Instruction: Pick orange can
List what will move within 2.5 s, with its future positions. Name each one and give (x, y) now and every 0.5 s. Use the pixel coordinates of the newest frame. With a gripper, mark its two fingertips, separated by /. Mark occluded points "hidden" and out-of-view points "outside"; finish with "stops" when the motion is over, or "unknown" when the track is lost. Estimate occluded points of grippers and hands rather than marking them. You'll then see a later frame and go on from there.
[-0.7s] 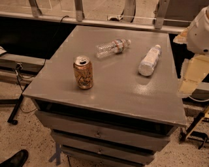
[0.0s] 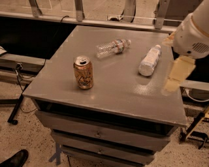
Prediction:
robot gripper: (165, 93)/(162, 43) (131, 89)/(133, 46) (111, 90)/(112, 51) (96, 90)/(97, 56) (86, 85)/(88, 60) (75, 81)/(79, 63)

